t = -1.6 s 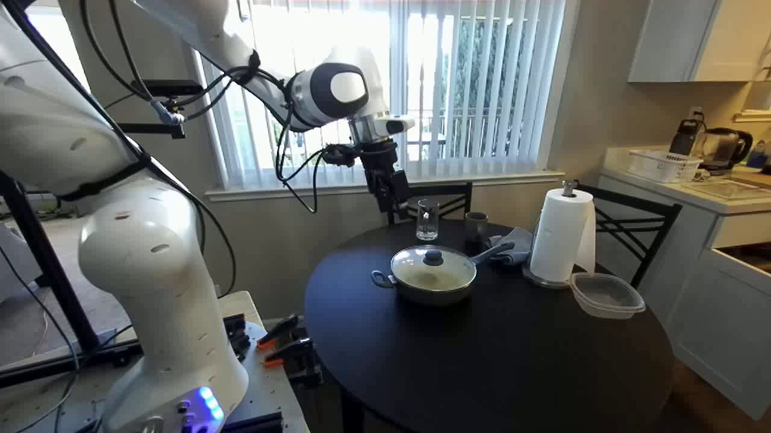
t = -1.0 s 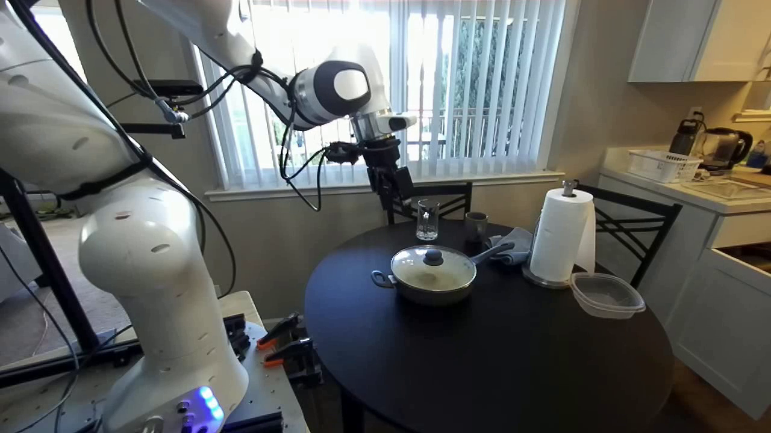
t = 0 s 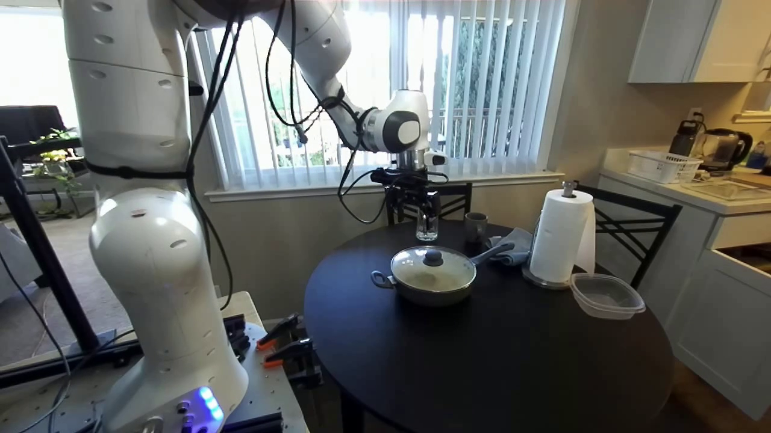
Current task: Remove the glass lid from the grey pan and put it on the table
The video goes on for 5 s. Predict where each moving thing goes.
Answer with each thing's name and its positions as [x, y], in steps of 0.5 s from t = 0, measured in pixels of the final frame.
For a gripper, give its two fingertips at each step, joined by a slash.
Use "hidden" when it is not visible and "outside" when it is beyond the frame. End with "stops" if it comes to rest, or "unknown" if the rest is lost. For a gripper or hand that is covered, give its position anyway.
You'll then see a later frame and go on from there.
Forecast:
gripper: [428, 228]/[403, 222] [429, 227]/[403, 221] [428, 236]/[402, 230] [439, 243]/[413, 237] [454, 249]/[428, 242] [451, 254]/[426, 246] [449, 258]/[424, 249] stops

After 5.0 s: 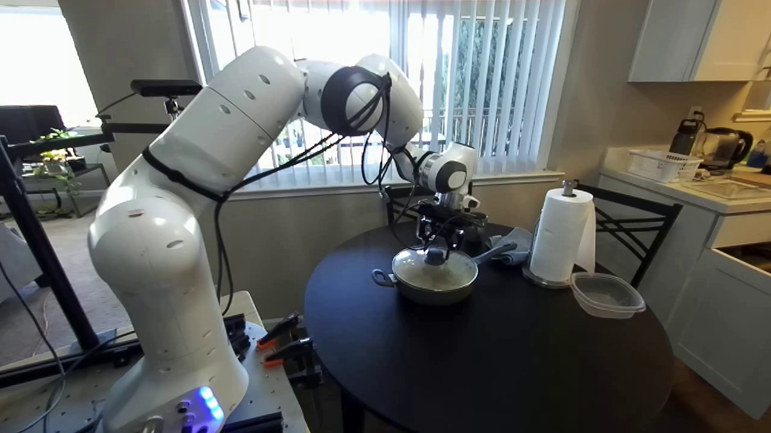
glass lid with grey knob: [435, 267] [434, 267] [434, 267] [435, 263] [438, 250] [439, 249] [439, 261] [439, 275] [440, 300] [442, 325] [442, 337]
gripper: [446, 259]/[427, 252] [448, 262]/[423, 253] [442, 261]/[426, 255] [442, 260]/[426, 255] [446, 250]/[431, 245] [443, 231]/[427, 226] [441, 242]/[426, 236] [439, 266]/[427, 254] [441, 298]/[432, 283] [444, 319]/[437, 302] [442, 338]/[436, 320]

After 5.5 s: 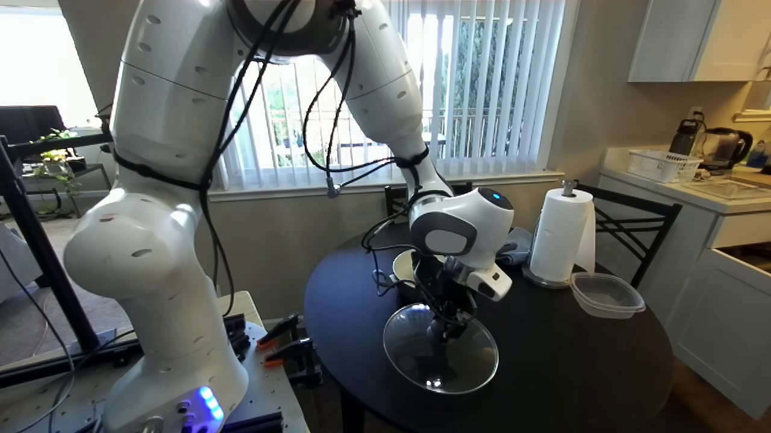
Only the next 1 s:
gripper: [442, 340]/[437, 322] [454, 334]/[444, 305] [453, 329]/[443, 300]

